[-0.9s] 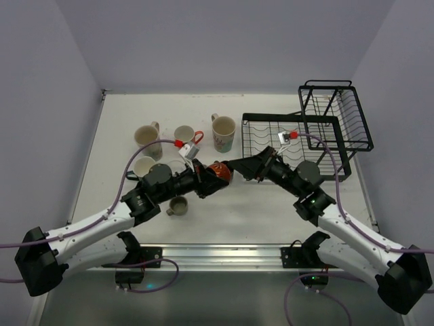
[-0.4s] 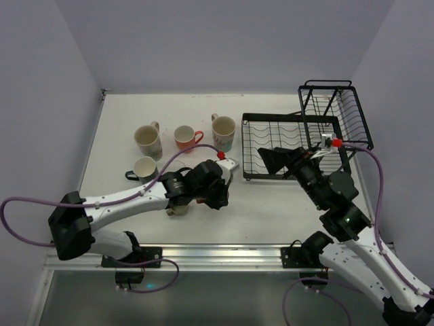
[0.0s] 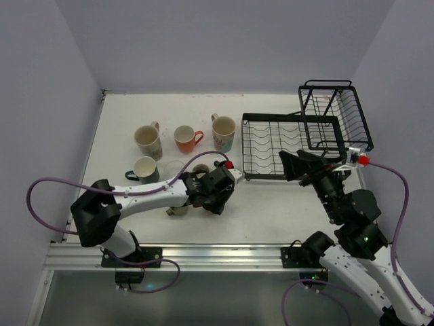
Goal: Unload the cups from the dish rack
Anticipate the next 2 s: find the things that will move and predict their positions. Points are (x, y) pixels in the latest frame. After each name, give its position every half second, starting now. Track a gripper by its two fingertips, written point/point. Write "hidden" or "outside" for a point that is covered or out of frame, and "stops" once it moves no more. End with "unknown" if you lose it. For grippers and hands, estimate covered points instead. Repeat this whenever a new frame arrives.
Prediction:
robot's left gripper: (221, 209)/(221, 209) (217, 209)/(222, 213) (217, 188)/(235, 203) (181, 144)/(208, 157) (130, 136)/(159, 145)
robot's right gripper: (280, 150)/(297, 149) (286, 151)/(304, 151) (295, 151)/(313, 151) (331, 158)/(337, 158) (365, 170)/(376, 172)

